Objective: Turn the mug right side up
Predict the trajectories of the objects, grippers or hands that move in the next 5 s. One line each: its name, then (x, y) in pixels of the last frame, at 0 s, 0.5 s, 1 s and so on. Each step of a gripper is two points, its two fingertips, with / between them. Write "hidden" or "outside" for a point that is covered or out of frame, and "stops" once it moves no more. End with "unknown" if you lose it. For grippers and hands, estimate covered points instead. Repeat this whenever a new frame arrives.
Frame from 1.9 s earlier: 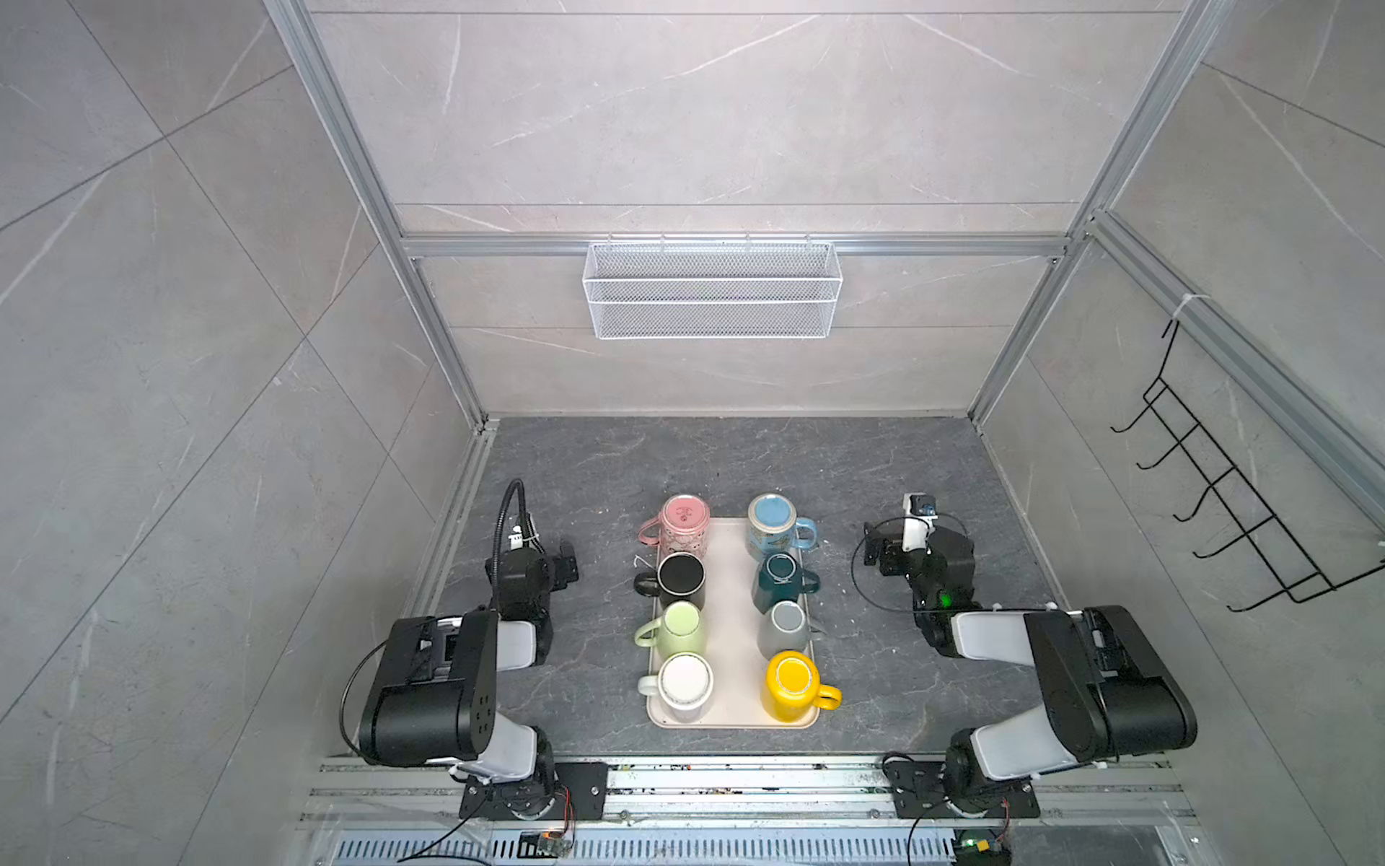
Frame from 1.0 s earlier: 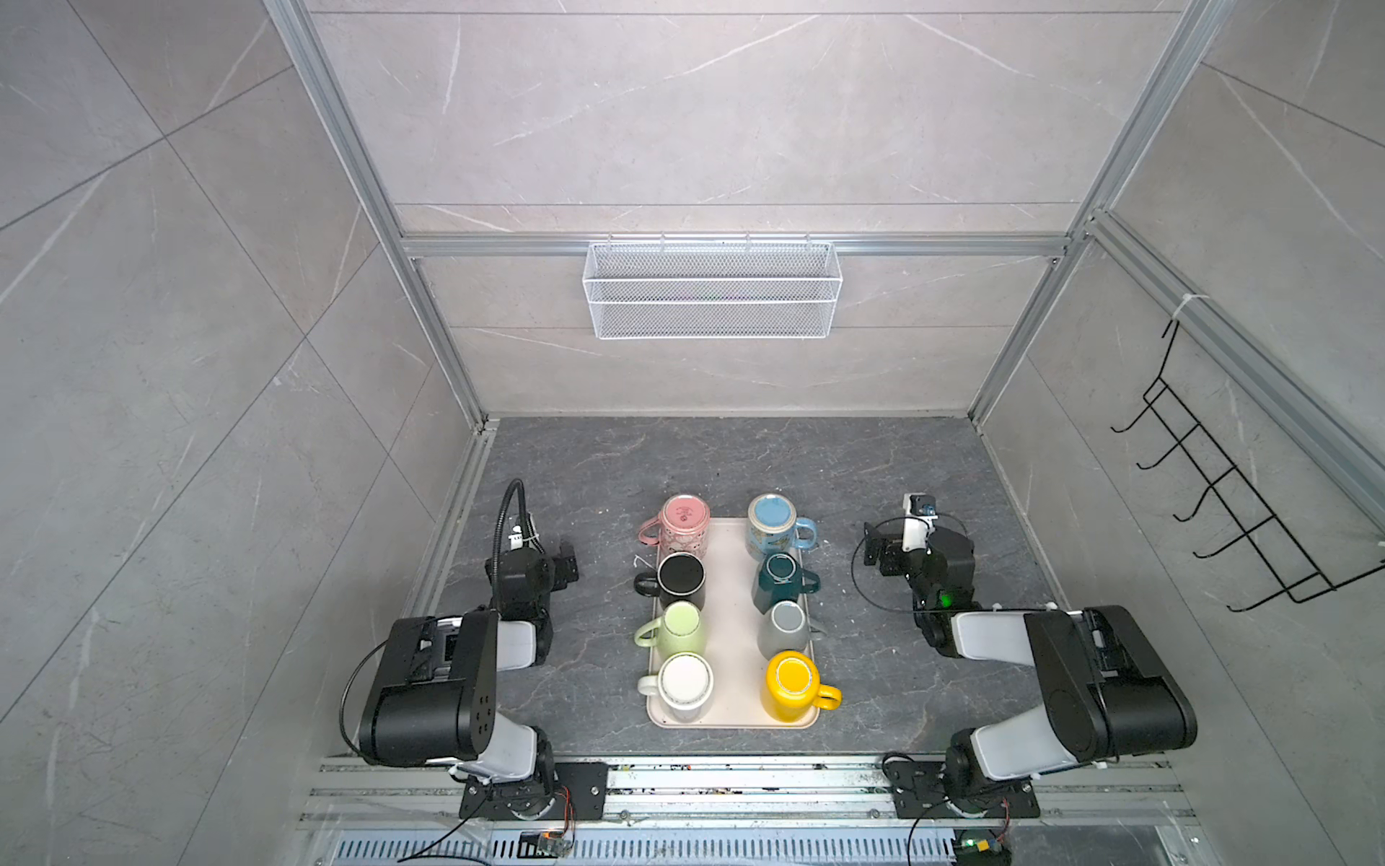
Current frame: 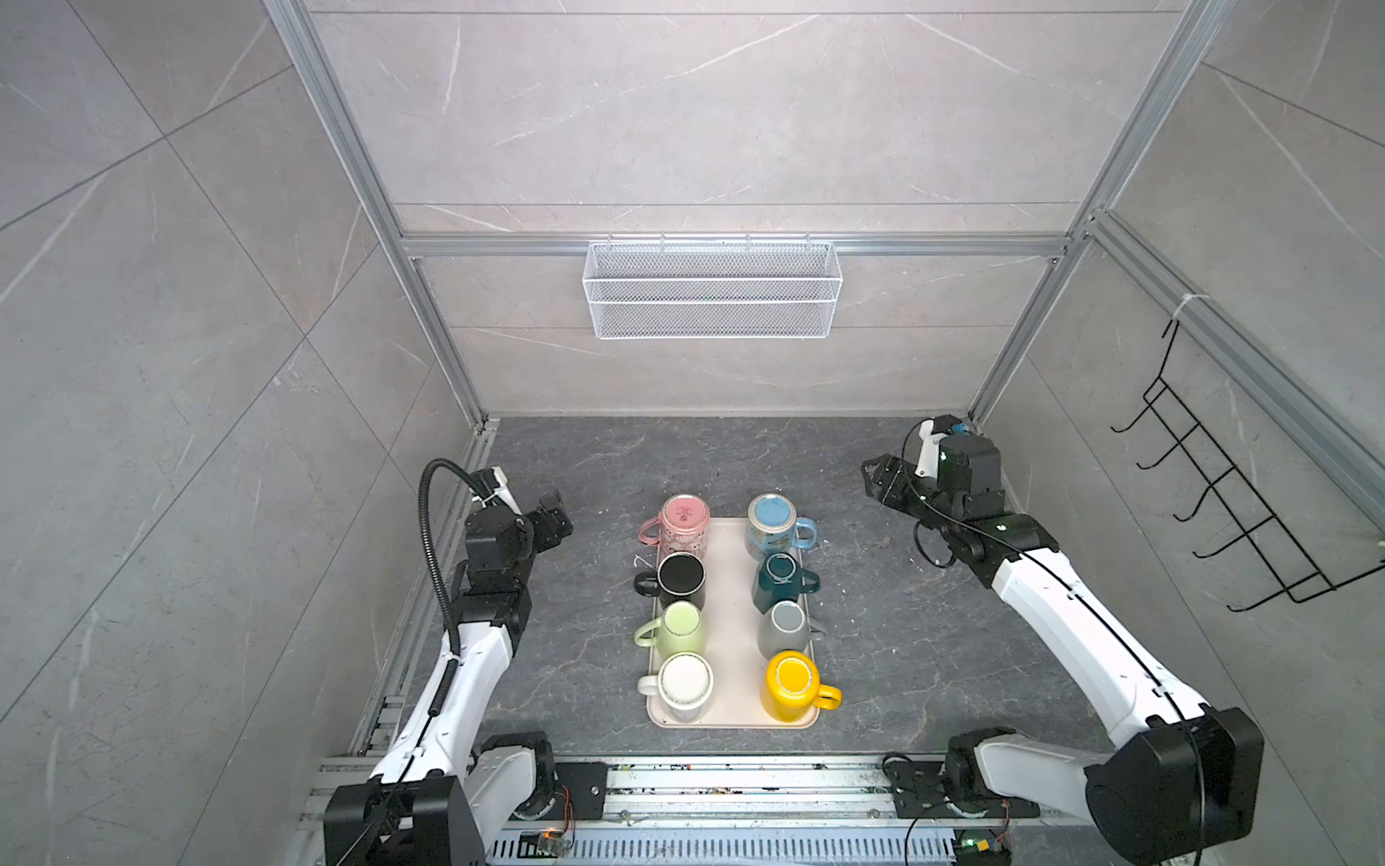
blue mug with yellow interior: (775, 526) (775, 526) (775, 526) (775, 526) (774, 525) (773, 524) (772, 521) (771, 517) (773, 509) (777, 498) (781, 485)
left gripper: (537, 496)/(561, 496) (540, 503)/(559, 508) (539, 506)/(557, 513) (539, 507)/(556, 513) (538, 507)/(555, 512) (537, 507)/(554, 511) (537, 506)/(554, 510) (537, 505)/(554, 509) (537, 504)/(554, 508) (542, 495)/(561, 499) (557, 469)/(582, 471)
right gripper: (863, 470)/(883, 457) (851, 528)/(854, 500) (824, 544)/(826, 514) (806, 544)/(808, 515) (802, 536)/(803, 514) (801, 526)/(801, 511) (796, 512)/(794, 500) (790, 497)/(786, 486) (784, 480)/(780, 469) (775, 471)/(774, 463) (755, 488)/(760, 483)

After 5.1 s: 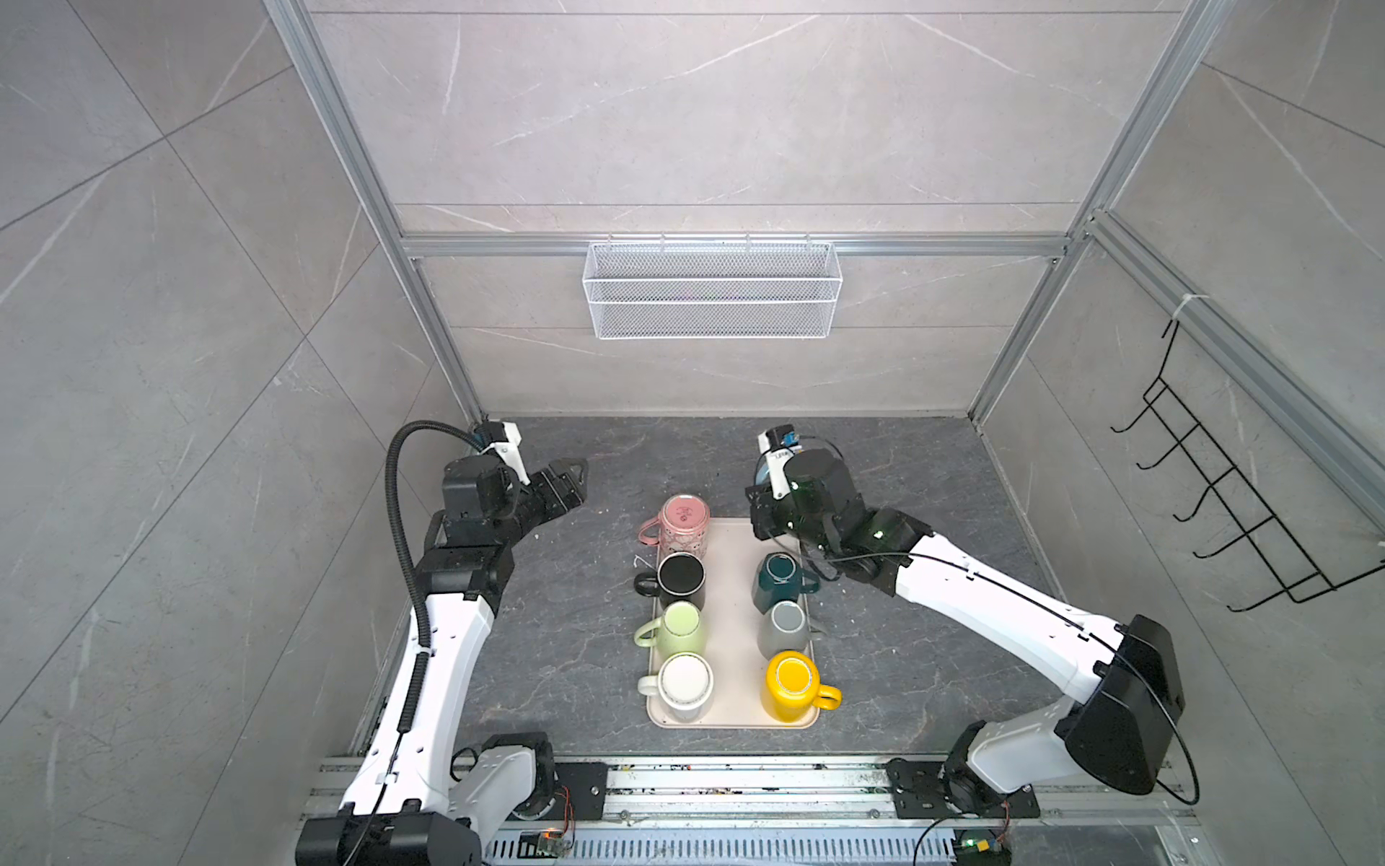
blue mug with yellow interior: (781, 483) (783, 472) (768, 478) (760, 483) (753, 489) (749, 491) (742, 484) (737, 480) (732, 477) (714, 473) (667, 454)
left gripper: (561, 463)/(586, 465) (599, 442)/(619, 448) (636, 448)/(656, 476) (681, 481)/(690, 519) (710, 499)/(703, 532) (718, 504)/(705, 533) (719, 504)/(711, 520) (718, 503)/(711, 515) (716, 500)/(710, 511) (706, 495)/(699, 506) (661, 470)/(660, 480)
right gripper: (751, 491)/(757, 487) (742, 494)/(751, 487) (731, 504)/(740, 500) (721, 511)/(730, 506) (717, 517)/(725, 513) (714, 519)/(723, 515) (712, 521)/(721, 517) (707, 523)/(724, 514) (702, 524)/(729, 509) (720, 515)/(759, 496) (740, 530)/(783, 508)

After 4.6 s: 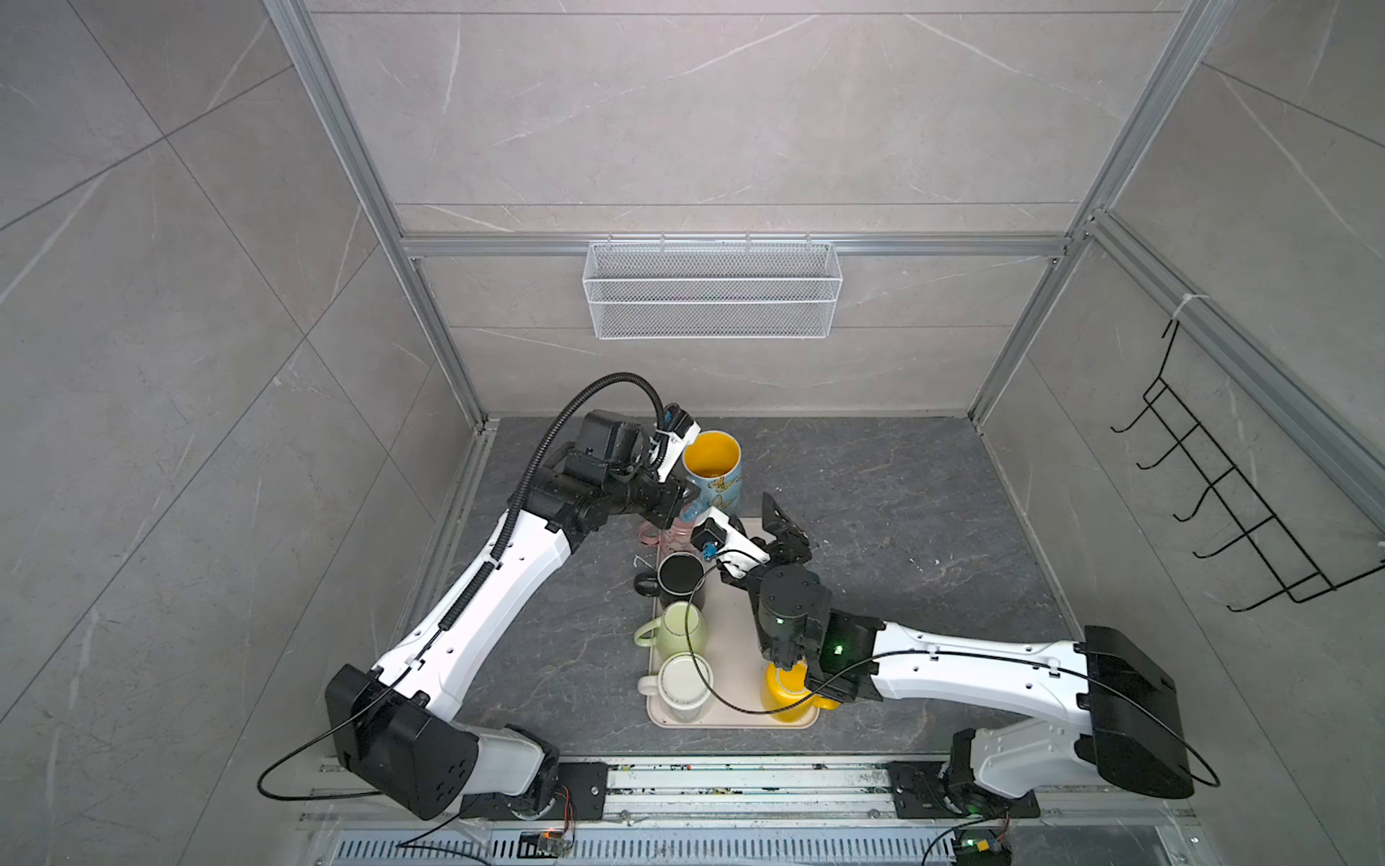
blue mug with yellow interior: (710, 472) (656, 449) (622, 442) (616, 456) (614, 465) stops
left gripper: (703, 494)/(697, 504) (651, 464)/(651, 473) (618, 451)/(622, 459) (612, 465)/(617, 470) (608, 475)/(616, 479) (606, 476)/(620, 482) (602, 473)/(626, 481) (598, 460)/(624, 474) (607, 474)/(627, 491) (619, 496)/(631, 515) (632, 517)/(635, 539)
right gripper: (725, 513)/(766, 494) (744, 535)/(788, 511) (752, 553)/(790, 530) (749, 557)/(774, 544) (747, 556)/(769, 548) (744, 558)/(766, 548) (741, 560)/(762, 550) (735, 559)/(755, 548) (739, 540)/(752, 527) (747, 517)/(752, 501) (754, 494)/(751, 475)

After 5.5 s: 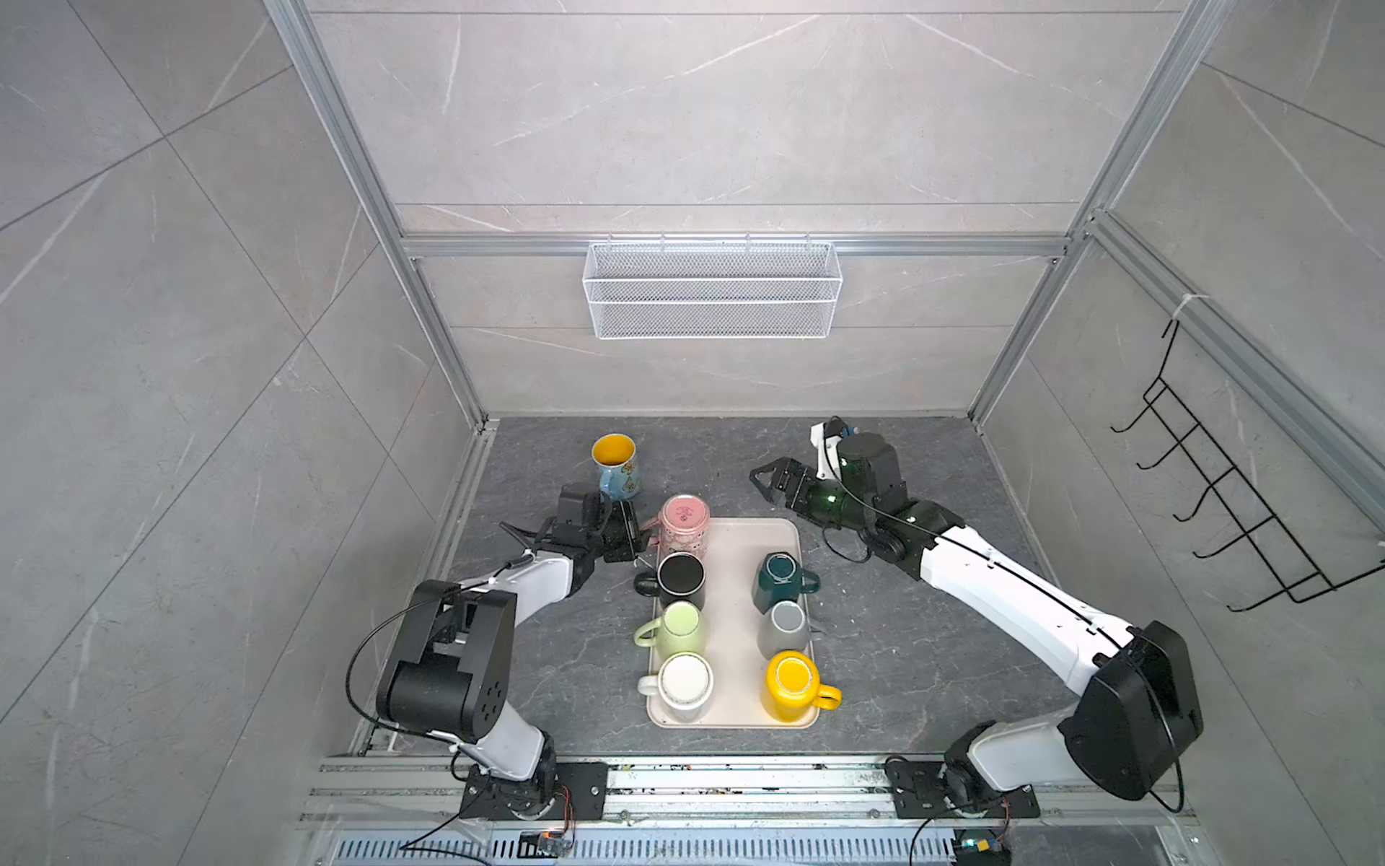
pink patterned mug: (679, 526) (679, 526) (682, 535) (684, 522) (684, 507) (695, 485) (702, 491) (692, 498) (709, 489) (715, 483) (719, 481)
left gripper: (647, 524)/(647, 546) (654, 524)/(654, 543) (656, 528)/(654, 539) (664, 511)/(660, 522) (671, 487)/(667, 496) (690, 455)/(686, 463) (716, 459)/(709, 467) (721, 497)/(712, 501) (739, 505)/(729, 509) stops
right gripper: (760, 491)/(753, 470) (762, 491)/(755, 470) (762, 491)/(755, 470) (764, 491)/(757, 470) (766, 496)/(757, 476) (768, 498)/(757, 478) (773, 497)/(763, 477) (773, 491)/(764, 469) (768, 481)/(757, 461) (759, 503)/(751, 487) (748, 512)/(745, 498)

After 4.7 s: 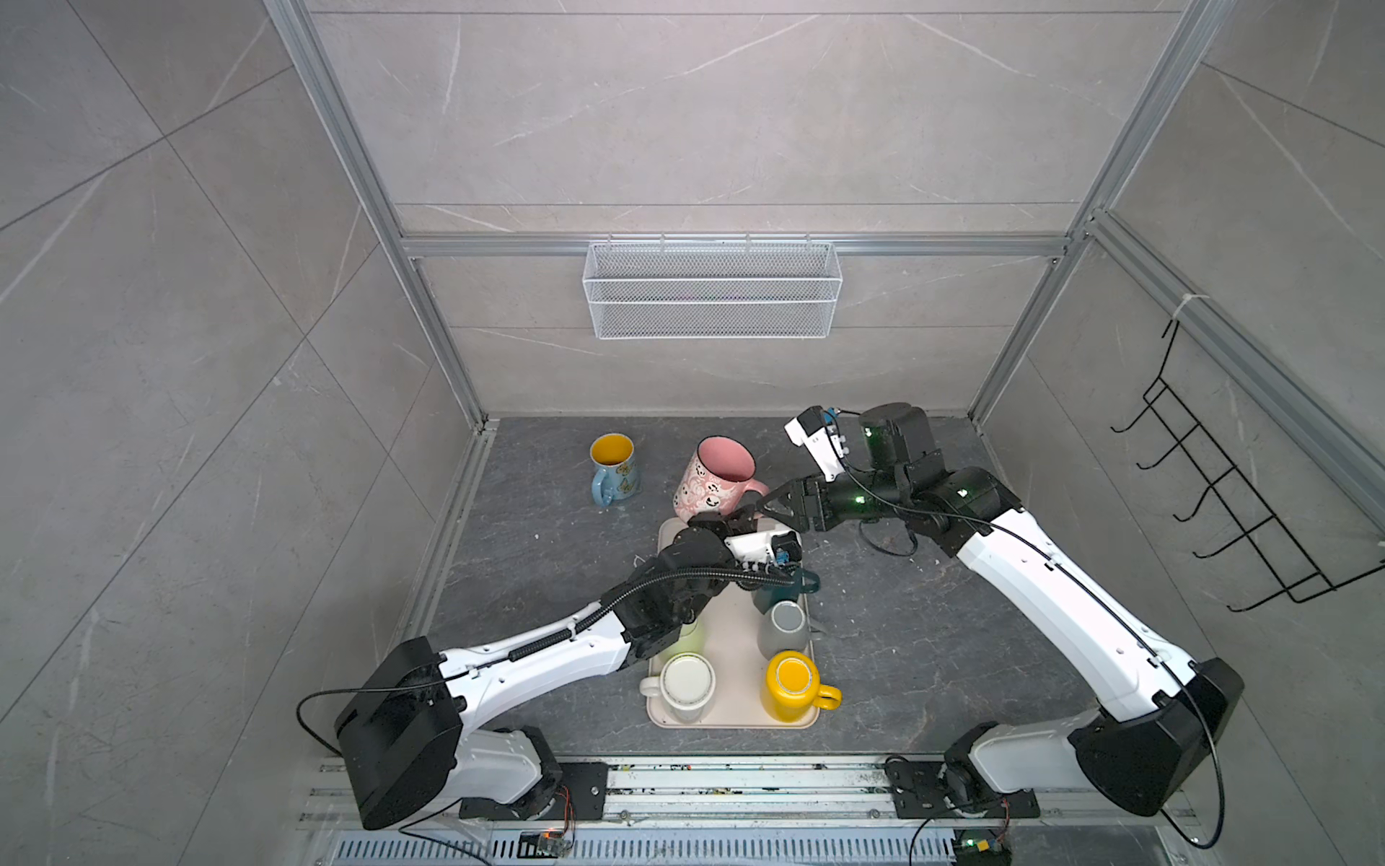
pink patterned mug: (716, 481) (720, 481) (725, 481) (730, 481) (742, 479) (750, 475) (718, 459) (686, 449) (673, 450) (668, 461) (663, 468)
left gripper: (744, 511)/(731, 513) (747, 511)/(733, 513) (749, 513)/(736, 515) (754, 515)/(736, 517) (762, 510)/(733, 496) (741, 505)/(708, 480) (665, 495)/(636, 476) (626, 497)/(603, 483) (621, 505)/(599, 492) stops
right gripper: (753, 513)/(747, 498) (745, 511)/(745, 498) (748, 510)/(748, 499) (751, 509)/(751, 500) (759, 507)/(759, 499) (764, 500)/(764, 491) (729, 480)/(728, 472) (692, 467)/(691, 459) (673, 467)/(673, 458) (668, 475)/(669, 467) (663, 481)/(667, 472)

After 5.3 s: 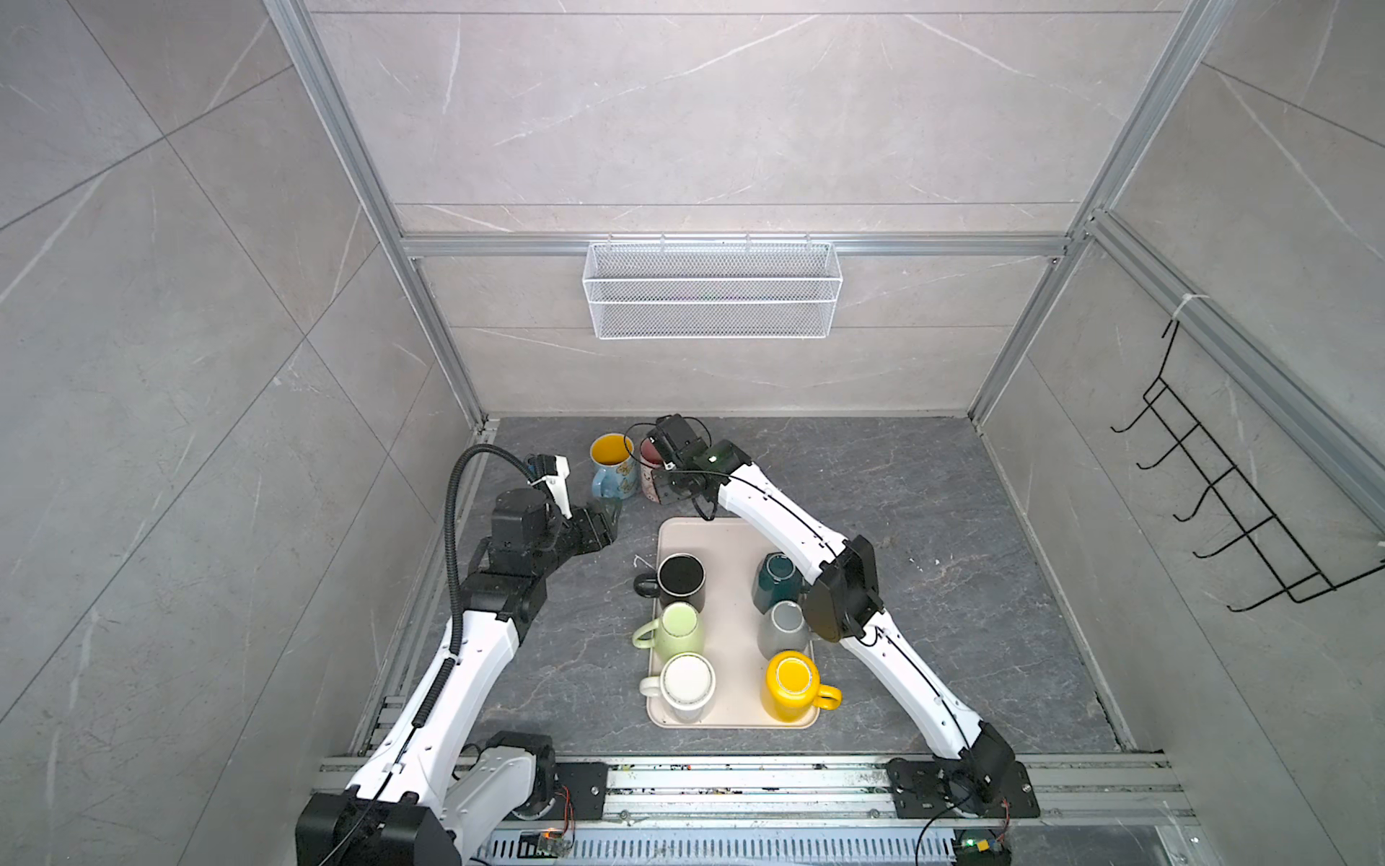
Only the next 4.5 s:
left gripper: (619, 509)/(599, 496) (619, 509)/(599, 496) (619, 510)/(599, 497) (619, 513)/(599, 500) (618, 519)/(599, 506) (613, 529)/(599, 512) (609, 547)/(602, 524) (626, 577)/(625, 550) (647, 593)/(647, 565) (652, 592)/(652, 568)
right gripper: (662, 481)/(667, 472) (656, 483)/(669, 472) (653, 483)/(670, 470) (649, 485)/(667, 472) (646, 490)/(663, 475) (661, 489)/(676, 475) (713, 502)/(716, 482) (742, 497)/(742, 477) stops

